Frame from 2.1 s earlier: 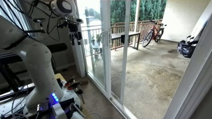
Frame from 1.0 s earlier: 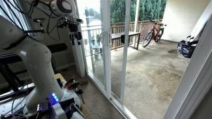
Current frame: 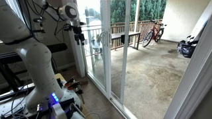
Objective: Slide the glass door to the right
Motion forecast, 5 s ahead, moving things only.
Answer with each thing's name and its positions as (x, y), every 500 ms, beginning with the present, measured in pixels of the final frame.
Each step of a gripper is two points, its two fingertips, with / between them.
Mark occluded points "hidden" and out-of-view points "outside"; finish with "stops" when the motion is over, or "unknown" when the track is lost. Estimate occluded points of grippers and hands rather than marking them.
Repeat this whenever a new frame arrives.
gripper: (83, 45)/(79, 45) (87, 45)/(83, 44) (92, 41)/(89, 40) (99, 38)/(95, 37) (101, 37)/(98, 36) (100, 36)/(97, 33) (99, 33)/(97, 30) (100, 31)/(98, 28) (103, 30)/(101, 28) (106, 33)/(103, 31) (107, 34)/(105, 32)

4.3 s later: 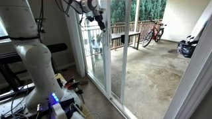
white-framed sliding glass door: (95, 40) (96, 40) (96, 41) (96, 41) (98, 41) (99, 42) (101, 43) (103, 43) stops
gripper: (105, 32)/(102, 30) (107, 34)/(104, 33) (107, 34)/(105, 33) (108, 35)/(105, 33) (110, 36)/(107, 33) (112, 37)/(109, 33) (115, 38)/(112, 34) (117, 37)/(114, 34) (117, 38)/(114, 34) (116, 38)/(114, 35) (117, 40)/(115, 36)

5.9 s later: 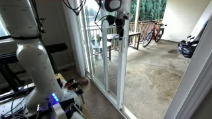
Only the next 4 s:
white-framed sliding glass door: (106, 45) (110, 46) (115, 48) (120, 50) (126, 51) (132, 53) (133, 53) stops
gripper: (120, 40)/(118, 36) (127, 42)/(125, 37) (136, 44)/(133, 39) (145, 48)/(142, 41) (156, 52)/(152, 42) (171, 56)/(165, 45) (173, 74)/(164, 62) (152, 71)/(144, 62) (139, 69)/(132, 62)

